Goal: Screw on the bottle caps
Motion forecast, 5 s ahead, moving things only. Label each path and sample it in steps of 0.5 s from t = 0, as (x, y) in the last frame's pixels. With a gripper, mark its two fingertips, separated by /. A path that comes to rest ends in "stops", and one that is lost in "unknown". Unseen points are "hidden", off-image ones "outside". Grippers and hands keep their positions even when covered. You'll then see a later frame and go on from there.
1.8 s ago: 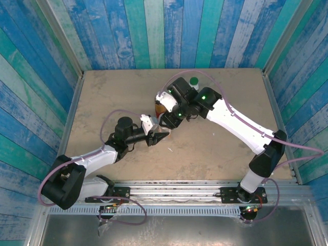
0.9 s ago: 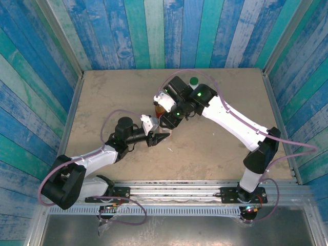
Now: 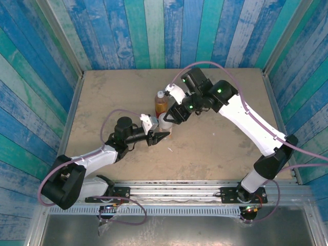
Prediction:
clear plastic bottle with orange label: (166, 129) (166, 129) (167, 128) (170, 128) (171, 130) (171, 131) (172, 129) (172, 126) stops
wide translucent white cap: (166, 120) (166, 120) (167, 119) (169, 119) (170, 121) (171, 121) (171, 119) (172, 115) stops
robot's left gripper: (165, 123)/(169, 133) (166, 123)/(170, 133) (167, 124)/(171, 133) (170, 123)/(173, 133) (173, 127)/(174, 136) (173, 127)/(173, 137) (173, 127)/(174, 137) (171, 119)/(175, 129) (171, 116)/(176, 125) (172, 119)/(176, 129) (175, 121)/(177, 132)
robot's right gripper: (164, 120)/(172, 110) (165, 117)/(169, 113) (172, 127)/(176, 124) (175, 129)/(179, 115) (172, 126)/(171, 113) (170, 125)/(168, 115) (169, 125)/(168, 116) (169, 119)/(172, 110) (166, 114)/(176, 107) (178, 119)/(185, 103) (172, 123)/(172, 110)

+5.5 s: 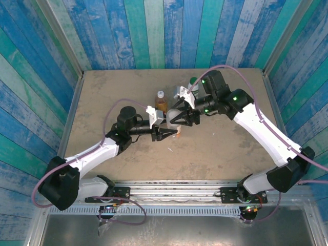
clear plastic bottle with orange label: (174, 125) (174, 122) (174, 121) (175, 121) (175, 121) (176, 125) (176, 126) (177, 121) (176, 116) stops
wide translucent white cap: (174, 116) (174, 113) (176, 113) (176, 112) (177, 113) (178, 117) (179, 119) (181, 114) (179, 109) (177, 108) (177, 108)
robot's left gripper: (175, 120)/(177, 130) (174, 116)/(178, 127) (175, 116)/(179, 127) (175, 112)/(180, 129) (178, 117)/(180, 129) (180, 124)/(180, 135) (181, 125)/(180, 136) (180, 118)/(182, 129) (180, 115)/(184, 126) (177, 113)/(182, 123) (177, 113)/(181, 123)
robot's right gripper: (171, 122)/(172, 111) (169, 117)/(177, 109) (171, 116)/(180, 108) (174, 113)/(182, 106) (171, 115)/(179, 107) (174, 121)/(177, 108) (175, 124)/(176, 113) (176, 116)/(182, 108) (173, 111)/(183, 106) (171, 114)/(184, 105) (170, 113)/(180, 107)

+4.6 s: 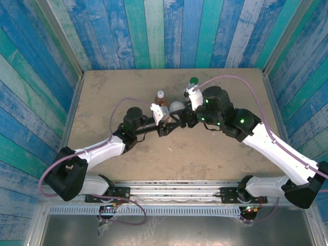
clear plastic bottle with orange label: (175, 115) (175, 115) (184, 115) (191, 113) (199, 110) (197, 112) stops
wide translucent white cap: (177, 108) (177, 108) (186, 107) (193, 105) (200, 103) (198, 105) stops
robot's left gripper: (177, 113)/(181, 123) (177, 113)/(182, 124) (174, 111)/(181, 128) (164, 118)/(173, 133) (163, 117)/(173, 132) (163, 116)/(173, 131) (163, 117)/(173, 131) (142, 107)/(157, 117) (109, 115)/(127, 115) (102, 110)/(119, 109) (103, 110)/(119, 108)
robot's right gripper: (171, 114)/(183, 105) (171, 113)/(180, 107) (173, 112)/(182, 106) (198, 107)/(208, 103) (194, 106)/(203, 103) (192, 109)/(202, 105) (191, 109)/(204, 104) (208, 99)/(226, 95) (225, 115)/(243, 115) (223, 112)/(241, 111) (223, 111)/(241, 110)

